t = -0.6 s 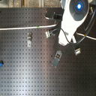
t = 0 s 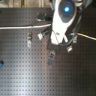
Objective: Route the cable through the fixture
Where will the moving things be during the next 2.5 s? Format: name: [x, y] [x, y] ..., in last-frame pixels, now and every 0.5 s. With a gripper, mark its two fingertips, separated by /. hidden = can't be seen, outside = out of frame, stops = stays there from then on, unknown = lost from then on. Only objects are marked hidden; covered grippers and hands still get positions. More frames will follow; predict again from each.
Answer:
white cable with colored bands: [50, 25] [49, 25] [49, 24] [49, 24] [49, 25] [48, 26]
robot's right gripper: [62, 25]/[63, 24] [57, 24]/[57, 23] [52, 22]/[52, 21] [51, 22]/[51, 21] [49, 24]/[49, 23] [49, 24]/[49, 23]

